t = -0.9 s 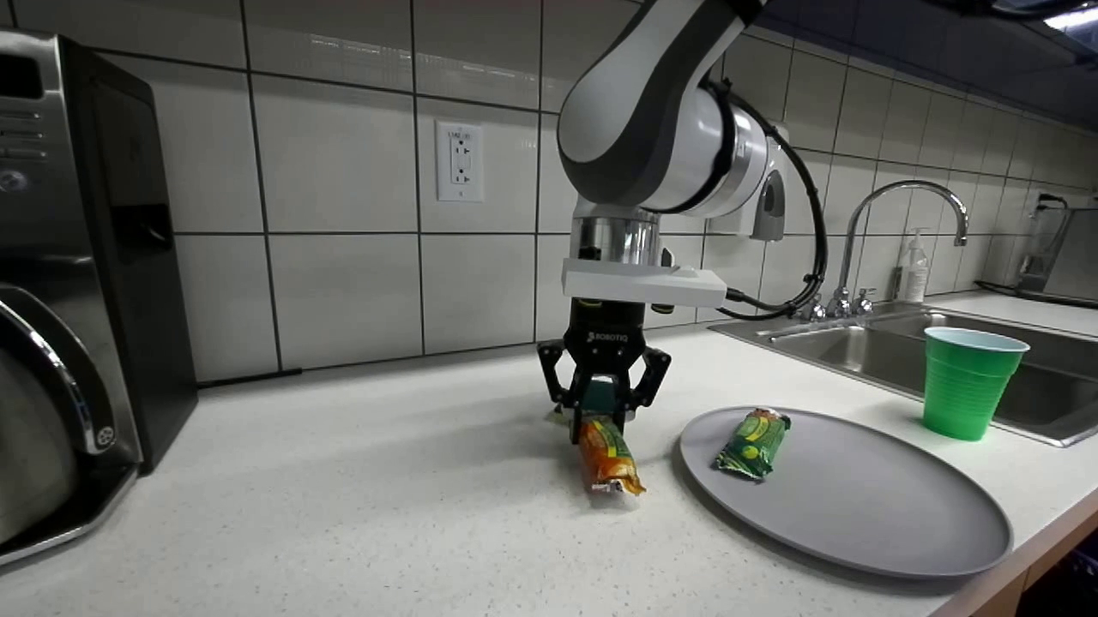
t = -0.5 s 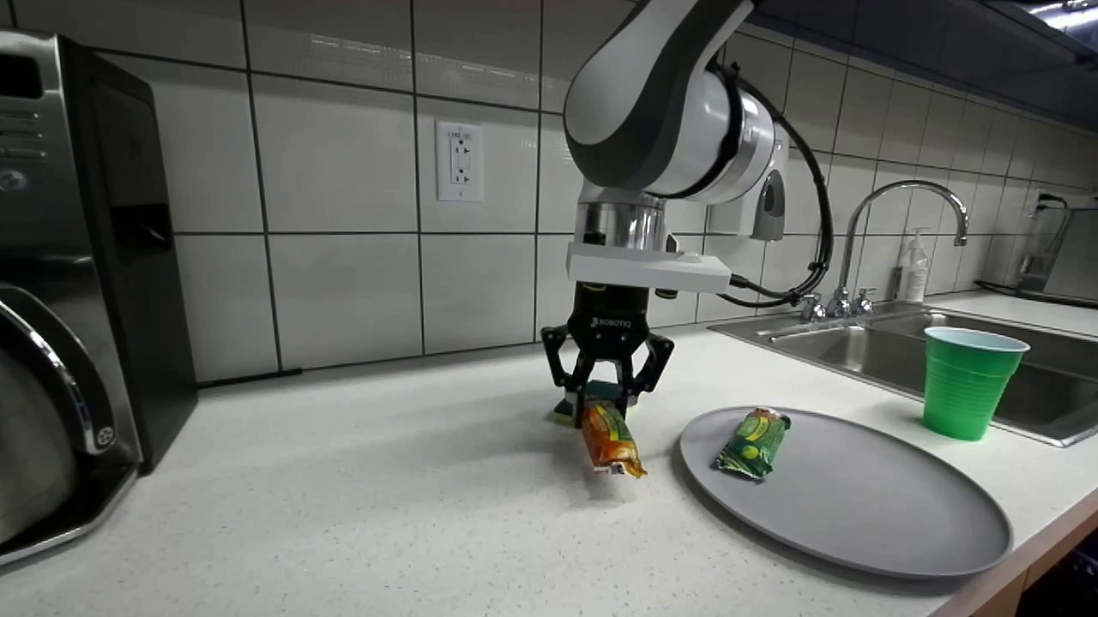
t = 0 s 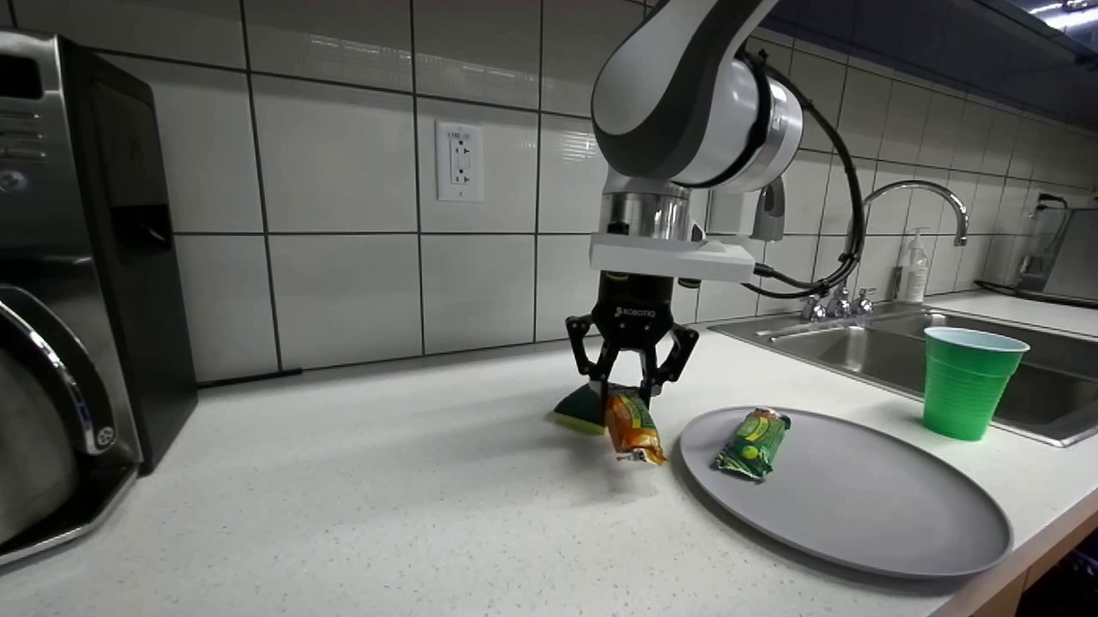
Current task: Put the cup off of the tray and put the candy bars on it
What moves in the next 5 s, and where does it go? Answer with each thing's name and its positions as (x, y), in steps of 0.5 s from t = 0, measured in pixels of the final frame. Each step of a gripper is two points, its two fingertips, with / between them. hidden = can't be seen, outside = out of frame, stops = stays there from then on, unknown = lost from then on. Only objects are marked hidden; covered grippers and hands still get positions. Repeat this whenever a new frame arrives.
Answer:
orange candy bar: (633, 428) (664, 425) (704, 426) (771, 436) (827, 447) (838, 457) (849, 468) stops
gripper: (638, 416)/(603, 415) (675, 416)/(638, 413) (720, 418)/(681, 411) (794, 426)/(751, 418) (859, 440)/(812, 430) (880, 439)/(833, 428) (887, 448)/(834, 435) (907, 433)/(807, 411) (889, 398)/(794, 383) (890, 360)/(797, 354) (899, 333)/(807, 332)

